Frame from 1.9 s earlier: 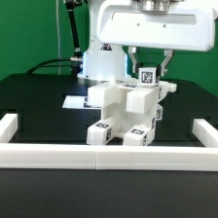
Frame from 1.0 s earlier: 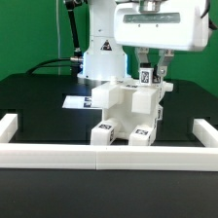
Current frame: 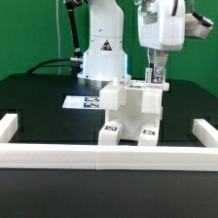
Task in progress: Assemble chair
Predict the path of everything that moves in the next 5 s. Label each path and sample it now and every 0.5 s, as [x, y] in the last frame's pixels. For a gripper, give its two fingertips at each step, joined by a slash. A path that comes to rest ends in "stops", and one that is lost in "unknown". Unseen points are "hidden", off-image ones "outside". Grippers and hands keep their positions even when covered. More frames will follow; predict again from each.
white cube nut with tags: [155, 77] [155, 78] [155, 78] [155, 78] [155, 78] [155, 78] [155, 78] [155, 78] [155, 78] [157, 78] [159, 78]
gripper: [156, 73]/[159, 75] [153, 73]/[163, 77] [146, 73]/[170, 76] [141, 73]/[175, 76] [139, 74]/[176, 75] [141, 74]/[170, 75] [147, 74]/[163, 75] [148, 74]/[163, 75] [150, 74]/[163, 75] [153, 74]/[162, 76] [157, 74]/[161, 76]

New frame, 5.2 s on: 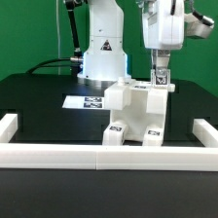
gripper: [159, 74]/[161, 76] [160, 74]/[163, 77] [159, 74]/[179, 76] [152, 74]/[183, 76] [145, 75]/[182, 76] [143, 75]/[180, 76] [153, 75]/[169, 76] [153, 75]/[169, 76] [155, 75]/[169, 76] [157, 75]/[168, 76] [159, 75]/[167, 76]

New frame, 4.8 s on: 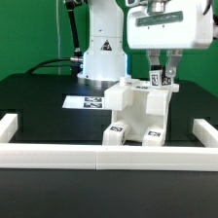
gripper: [158, 75]/[168, 76] [160, 75]/[167, 76] [156, 75]/[174, 78] [153, 76]/[185, 78] [147, 75]/[185, 78] [144, 76]/[181, 77] [155, 76]/[171, 77] [155, 76]/[171, 77] [156, 76]/[171, 77] [159, 76]/[171, 77] [161, 76]/[171, 77]

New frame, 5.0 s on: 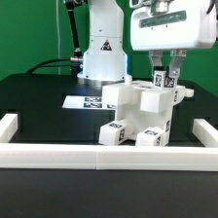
white chair assembly: [141, 111] [141, 112] [140, 112] [140, 112] [140, 112] [140, 112] [140, 111] [140, 111] [140, 111] [141, 111] [146, 109]
white cube nut with tags: [165, 81] [165, 81] [164, 81] [164, 81] [164, 81] [163, 81] [161, 81] [161, 81] [161, 81] [162, 81] [169, 82]
gripper: [161, 76]/[171, 77] [152, 76]/[180, 77] [149, 75]/[186, 77] [146, 75]/[185, 77] [144, 75]/[179, 77] [154, 75]/[170, 76] [153, 75]/[170, 76] [154, 75]/[170, 76] [156, 75]/[170, 76] [159, 76]/[170, 76] [155, 77]/[177, 77]

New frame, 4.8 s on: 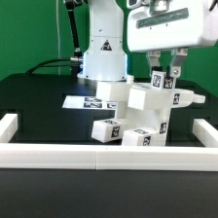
white chair assembly: [141, 111] [153, 107] [155, 106] [155, 106] [151, 108] [147, 110] [145, 111] stops
white cube nut with tags: [163, 81] [179, 82] [182, 82] [181, 81] [176, 80] [171, 80] [168, 81] stops
gripper: [158, 76]/[172, 76] [151, 76]/[181, 77] [150, 71]/[182, 71] [135, 69]/[166, 69] [127, 76]/[157, 78] [127, 83]/[157, 87] [123, 86]/[154, 89] [138, 68]/[170, 68] [146, 66]/[178, 65] [149, 69]/[186, 68] [149, 70]/[188, 70]

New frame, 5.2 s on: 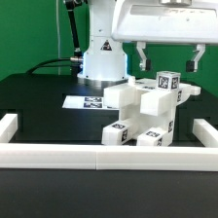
white chair assembly: [145, 111] [145, 111] [145, 111] [144, 111] [144, 111] [144, 111] [144, 110] [150, 110] stops
white cube nut with tags: [168, 81] [168, 81] [168, 81] [167, 81] [165, 81] [165, 81] [165, 81] [163, 81] [162, 82] stops
gripper: [151, 70]/[188, 71] [156, 69]/[185, 71] [155, 74]/[183, 76] [155, 77]/[175, 79] [158, 77]/[171, 78] [157, 77]/[172, 78] [156, 77]/[173, 78] [157, 75]/[174, 76] [152, 75]/[180, 77] [146, 65]/[185, 67] [147, 63]/[185, 64]

